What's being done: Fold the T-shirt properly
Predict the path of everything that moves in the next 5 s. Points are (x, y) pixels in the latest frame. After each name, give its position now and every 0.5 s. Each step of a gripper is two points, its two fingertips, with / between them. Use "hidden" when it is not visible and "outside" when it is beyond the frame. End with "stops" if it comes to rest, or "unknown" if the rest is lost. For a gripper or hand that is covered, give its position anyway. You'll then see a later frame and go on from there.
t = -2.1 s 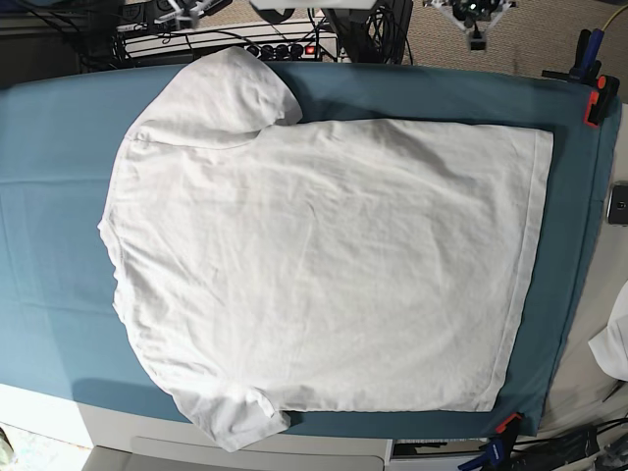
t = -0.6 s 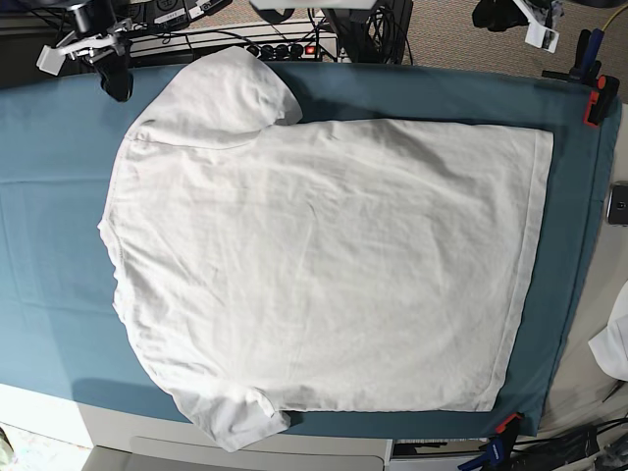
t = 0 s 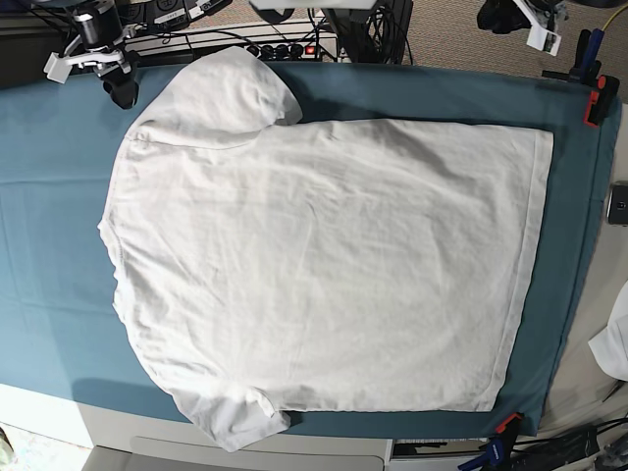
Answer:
white T-shirt: (314, 253) (314, 253) (314, 253) (314, 253) (314, 253) (314, 253) (314, 253) (314, 253) (315, 251) (307, 233) (302, 218)
robot's left gripper: (497, 33)/(484, 29) (497, 38)/(485, 33) (527, 69)/(513, 63) (569, 140)/(556, 139) (566, 155)/(552, 155) (555, 153)/(542, 152) (547, 153)/(536, 151) (548, 154)/(544, 153) (547, 145)/(545, 144) (545, 129)/(544, 129) (548, 109)/(547, 109)
robot's right gripper: (140, 101)/(132, 93) (189, 106)/(180, 100) (184, 97)/(184, 97) (184, 97)/(184, 96) (184, 97)/(183, 97) (184, 97)/(183, 96) (184, 96)/(183, 96) (184, 97)/(183, 96) (192, 87)/(192, 87) (183, 59)/(182, 59) (150, 40)/(149, 40)

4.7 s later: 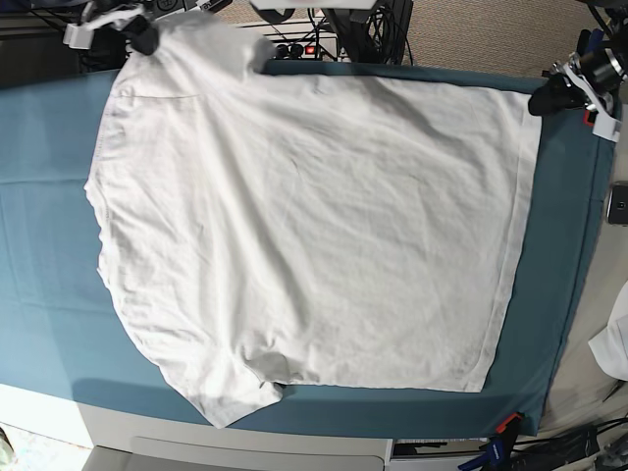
white T-shirt: (302, 222) (301, 215) (302, 206) (303, 198) (303, 198) (304, 212) (304, 232) (302, 242) (302, 245) stops
robot's left gripper: (542, 115)/(541, 115) (548, 108)/(546, 108) (542, 75)/(541, 74) (543, 73)/(541, 73) (543, 102)/(541, 102) (550, 129)/(549, 129) (560, 148)/(558, 147) (558, 157)/(556, 157) (535, 190)/(533, 190) (550, 202)/(548, 202) (565, 210)/(543, 205)
robot's right gripper: (158, 44)/(158, 44) (151, 38)/(151, 38) (154, 20)/(154, 20) (136, 16)/(136, 15) (132, 66)/(132, 66) (153, 136)/(152, 136) (153, 173)/(153, 173) (154, 199)/(153, 199) (173, 206)/(172, 206) (157, 217)/(156, 217) (159, 219)/(145, 221)

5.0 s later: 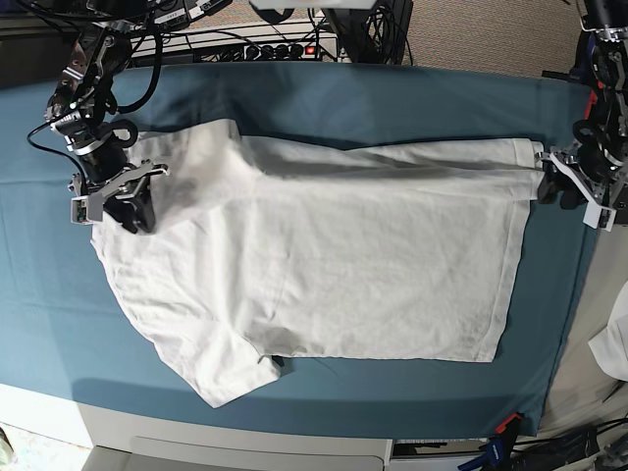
robot's left gripper: (565, 210)/(543, 205) (582, 212)/(558, 207) (582, 211)/(558, 206) (582, 211)/(557, 206) (581, 211)/(557, 205) (581, 210)/(557, 205) (577, 178)/(553, 175) (552, 158)/(527, 155) (539, 162)/(516, 156) (534, 160)/(532, 159) (540, 151)/(538, 150)
robot's right gripper: (159, 219)/(145, 221) (77, 189)/(61, 180) (112, 133)/(104, 122) (127, 141)/(119, 133) (123, 150)/(115, 143) (124, 151)/(117, 144) (120, 146)/(119, 145) (120, 146)/(119, 145) (120, 146)/(119, 145) (120, 146)/(119, 145) (122, 132)/(121, 131)

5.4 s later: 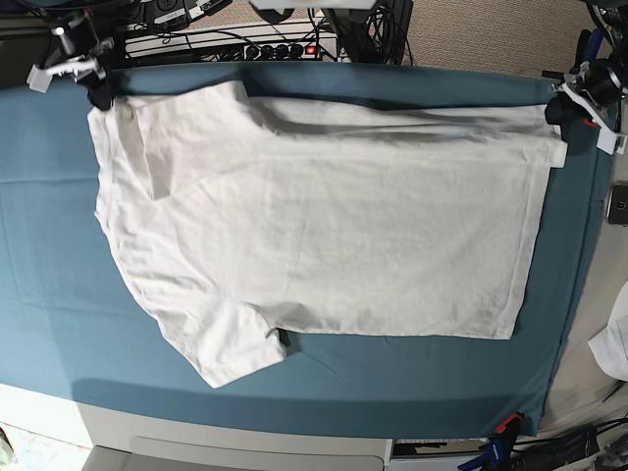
white T-shirt: (314, 218) (308, 197) stops
robot's left gripper: (558, 125)/(556, 124) (555, 110)/(553, 110) (554, 106)/(550, 106) (565, 108)/(551, 106) (618, 123)/(605, 123) outside/(622, 201) (576, 289)/(562, 290) (534, 310)/(524, 317) (521, 303)/(510, 308) (519, 304)/(507, 309) (504, 308)/(499, 311)
robot's right gripper: (115, 100)/(114, 99) (106, 74)/(105, 73) (102, 77)/(101, 76) (89, 92)/(82, 85) (26, 129)/(19, 123) (61, 210)/(48, 206) (134, 268)/(118, 269) (147, 264)/(130, 266) (155, 264)/(137, 267) stops

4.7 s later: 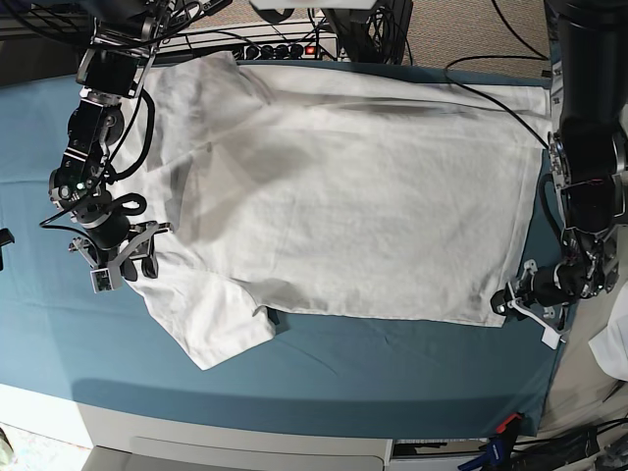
white T-shirt: (307, 195) (307, 195) (307, 195) (307, 195) (307, 195) (307, 195) (309, 193) (308, 178) (306, 158) (305, 145) (305, 142)
robot's left gripper: (509, 307)/(498, 312) (503, 309)/(501, 310) (501, 311)/(500, 312) (500, 312)/(499, 312) (500, 312)/(498, 312) (500, 312)/(498, 312) (513, 309)/(512, 310) (522, 277)/(521, 277) (530, 229)/(529, 229) (536, 203)/(535, 204) (539, 193)/(530, 195)
robot's right gripper: (157, 265)/(140, 268) (155, 265)/(137, 268) (138, 276)/(124, 272) (129, 276)/(114, 272) (144, 276)/(130, 271) (157, 278)/(155, 277) (153, 278)/(151, 277) (146, 235)/(143, 236) (135, 195)/(132, 196) (119, 168)/(116, 168) (121, 163)/(105, 164)

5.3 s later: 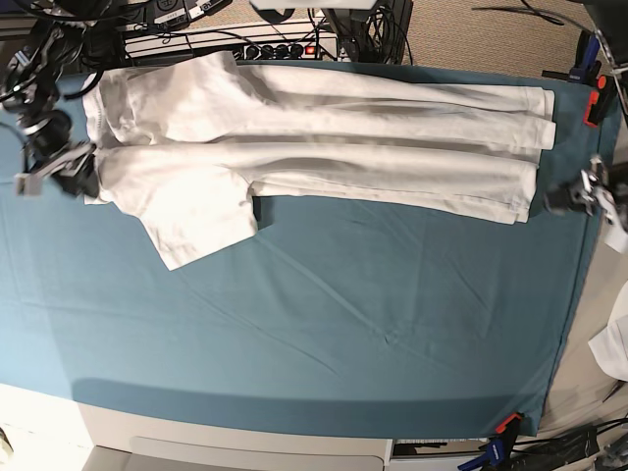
robot's left gripper: (560, 212)/(552, 214) (584, 239)/(576, 241) (584, 238)/(576, 240) (584, 238)/(576, 240) (583, 238)/(575, 240) (583, 238)/(575, 240) (583, 238)/(575, 240) (583, 238)/(575, 240) (583, 238)/(575, 240) (584, 238)/(576, 240) (586, 192)/(578, 195)
robot's right gripper: (101, 191)/(84, 190) (134, 245)/(120, 242) (177, 246)/(163, 242) (173, 239)/(171, 239) (194, 207)/(192, 208) (208, 138)/(206, 139) (220, 110)/(218, 111) (245, 112)/(244, 113) (247, 90)/(245, 91) (242, 97)/(225, 108) (161, 175)/(139, 182)

